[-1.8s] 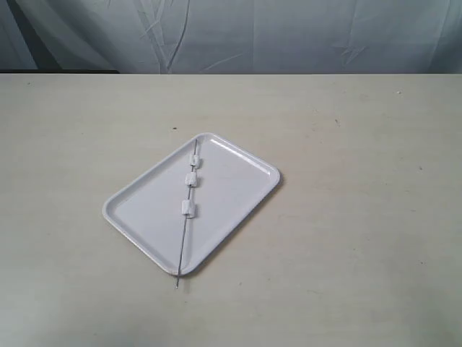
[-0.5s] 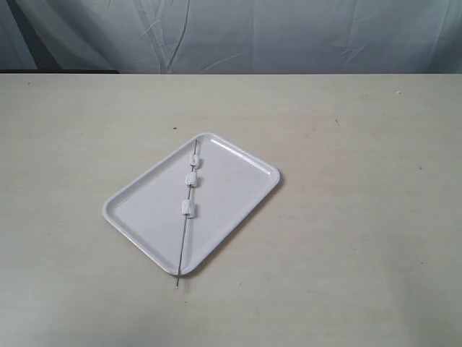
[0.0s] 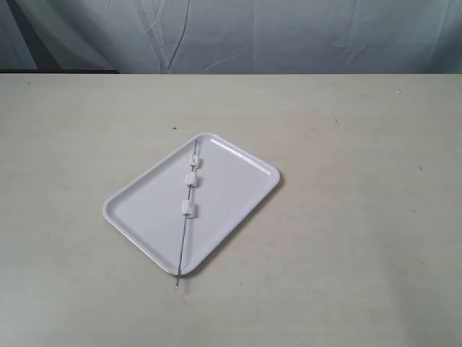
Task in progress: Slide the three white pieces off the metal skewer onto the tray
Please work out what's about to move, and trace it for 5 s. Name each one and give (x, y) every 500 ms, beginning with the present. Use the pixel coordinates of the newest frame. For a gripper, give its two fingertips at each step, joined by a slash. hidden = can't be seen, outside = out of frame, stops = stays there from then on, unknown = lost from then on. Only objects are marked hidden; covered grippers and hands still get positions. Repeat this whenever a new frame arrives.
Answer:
small white piece: (194, 160) (194, 160) (194, 160) (194, 160) hidden hidden hidden (194, 160) (194, 160) hidden (178, 159)
small white piece: (191, 179) (191, 179) (191, 179) (191, 179) hidden hidden hidden (191, 179) (191, 179) (190, 179) (180, 178)
robot's left gripper: outside outside outside outside (126, 203)/(126, 203) (116, 219)/(134, 212) (119, 220)/(136, 213) stops
robot's right gripper: outside outside outside outside (231, 160)/(231, 160) (170, 222)/(184, 225) (168, 242)/(185, 246) (166, 242)/(184, 247) (175, 244)/(193, 248) (165, 248)/(182, 252) (173, 251)/(174, 252)

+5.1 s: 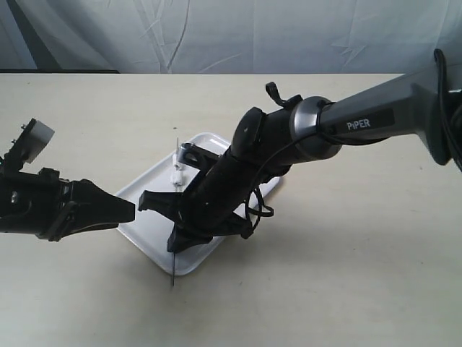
white tray: (191, 203) (191, 203) (191, 203) (191, 203) (191, 203) (191, 203) (191, 203) (184, 206) (180, 207) stops
metal skewer: (175, 212) (198, 216) (219, 227) (234, 234) (233, 231) (232, 230) (248, 243) (260, 253) (255, 244) (241, 215) (230, 204)
small white piece: (178, 159) (175, 163) (187, 170) (196, 174) (196, 172) (194, 170) (181, 168) (176, 190) (198, 205) (202, 203) (204, 202)
small white piece: (177, 178) (182, 181) (197, 188) (208, 193) (207, 190) (206, 188) (218, 198) (227, 206) (224, 197) (217, 170) (212, 160)
small white piece: hidden hidden hidden (226, 220) (225, 219) (225, 219) (240, 232) (251, 241) (247, 233) (236, 205) (226, 194)
robot's left gripper: (122, 220)/(139, 213) (129, 227)/(145, 211) (149, 185)/(153, 158) (197, 184)/(201, 159) (202, 180)/(207, 157) (201, 172)/(204, 160) (189, 159)/(191, 147) (179, 192)/(185, 184) (185, 205)/(200, 188) (196, 188)/(203, 167) (196, 174)/(203, 150)
robot's right gripper: (173, 252)/(174, 252) (204, 251)/(205, 251) (239, 260)/(240, 260) (251, 275)/(252, 274) (248, 271)/(250, 270) (250, 274)/(251, 274) (277, 297)/(278, 297) (281, 299)/(283, 298) (275, 289)/(276, 289) (253, 245)/(254, 245) (244, 251)/(245, 251)

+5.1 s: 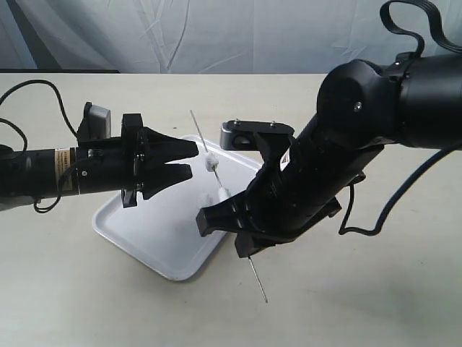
metal skewer: (229, 206) (222, 208) (221, 208) (223, 216) (227, 238) (217, 218) (202, 187) (203, 176) (210, 170) (219, 160) (211, 172)
small white piece: (211, 162) (205, 162) (205, 161) (196, 155) (162, 159) (174, 210) hidden (187, 208) stops
small white piece: (224, 196) (218, 197) (217, 197) (217, 203) (217, 221) (212, 208) (199, 185) hidden hidden hidden (212, 191)
robot's left gripper: (196, 173)/(202, 149) (204, 171)/(211, 146) (206, 166)/(209, 154) (205, 157)/(207, 149) (145, 139)/(146, 132) (165, 194)/(175, 179) (194, 201)/(202, 184) (193, 191)/(199, 173) (180, 204)/(188, 187) (202, 203)/(209, 186) (206, 197)/(213, 180)
robot's right gripper: (240, 252)/(241, 252) (230, 253)/(231, 253) (230, 253)/(231, 253) (233, 264)/(234, 264) (241, 283)/(242, 283) (234, 266)/(235, 266) (206, 236)/(207, 236) (205, 239)/(206, 239) (215, 236)/(216, 236) (218, 210)/(219, 210) (216, 222)/(217, 222)

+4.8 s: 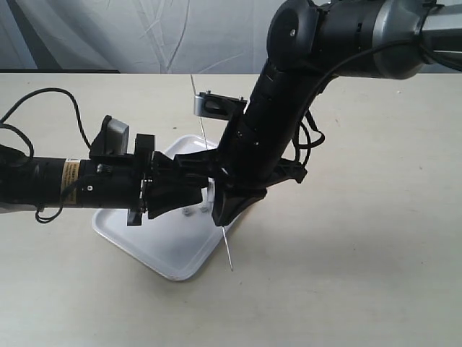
metal skewer: (212, 172) (211, 171) (210, 171) (209, 171) (195, 195) (187, 228) (185, 233) (186, 229) (195, 223) (206, 218) (208, 220)
small white piece: (212, 192) (212, 191) (210, 191) (210, 191) (186, 166) (140, 153) (130, 149) (112, 142) (123, 171) (142, 209) (145, 217)
robot's left gripper: (206, 197)/(213, 180) (206, 195)/(213, 178) (216, 194)/(223, 177) (218, 189)/(221, 182) (190, 165)/(192, 159) (131, 144)/(132, 137) (129, 144)/(130, 137) (106, 133)/(106, 128) (115, 157)/(116, 152) (148, 205)/(151, 202) (143, 199)/(157, 188)
robot's right gripper: (216, 221)/(217, 221) (215, 221)/(216, 221) (213, 220)/(215, 220) (213, 219)/(214, 219) (202, 245)/(203, 244) (203, 273)/(204, 272) (206, 273)/(207, 273) (206, 274)/(207, 273) (211, 272)/(212, 272) (233, 258)/(234, 257) (219, 240)/(220, 240)

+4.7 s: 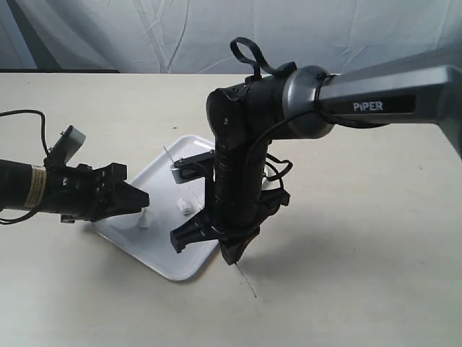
robot's left gripper: (143, 206)/(150, 200) (153, 184)/(164, 171) (152, 147)/(160, 134) (109, 127)/(116, 123) (15, 103)/(34, 146) outside outside outside outside outside outside
robot's right gripper: (228, 261)/(229, 261) (221, 248)/(222, 247) (208, 254)/(228, 246) (199, 192)/(221, 183) (223, 75)/(260, 55) (318, 248)/(340, 224) (397, 177)/(421, 154) outside outside outside outside

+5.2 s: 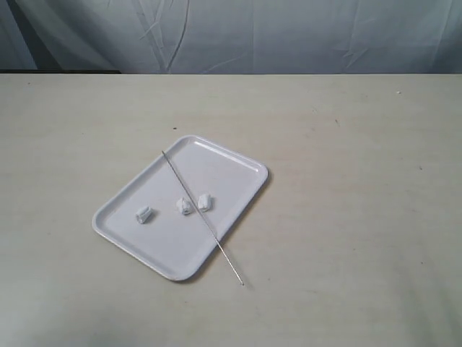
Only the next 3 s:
small white piece: (144, 215) (144, 215) (144, 215) (140, 213) (135, 212) stops

